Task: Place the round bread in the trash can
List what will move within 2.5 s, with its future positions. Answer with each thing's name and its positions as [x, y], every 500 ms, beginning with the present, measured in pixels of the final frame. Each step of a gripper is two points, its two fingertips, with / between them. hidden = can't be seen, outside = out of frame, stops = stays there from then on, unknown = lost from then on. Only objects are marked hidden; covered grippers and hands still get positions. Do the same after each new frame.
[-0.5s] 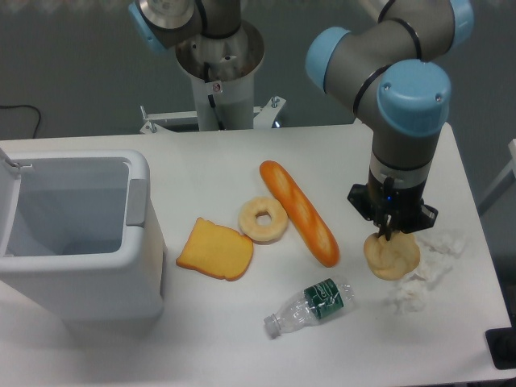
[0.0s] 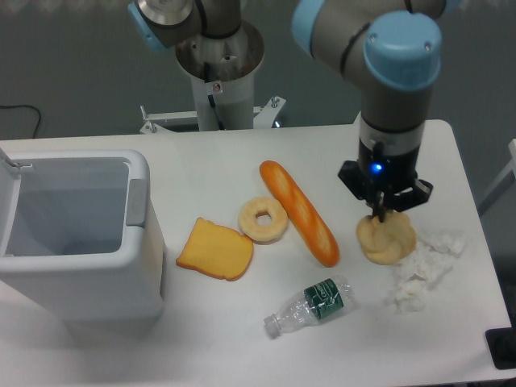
round bread roll: [386, 237] [271, 227] [157, 218] [97, 214] hidden hidden
gripper: [383, 218]/[383, 218] [282, 184]/[282, 184] [136, 190]/[136, 190] [97, 181]/[60, 170] [143, 171]/[90, 156] [302, 204]/[246, 193]

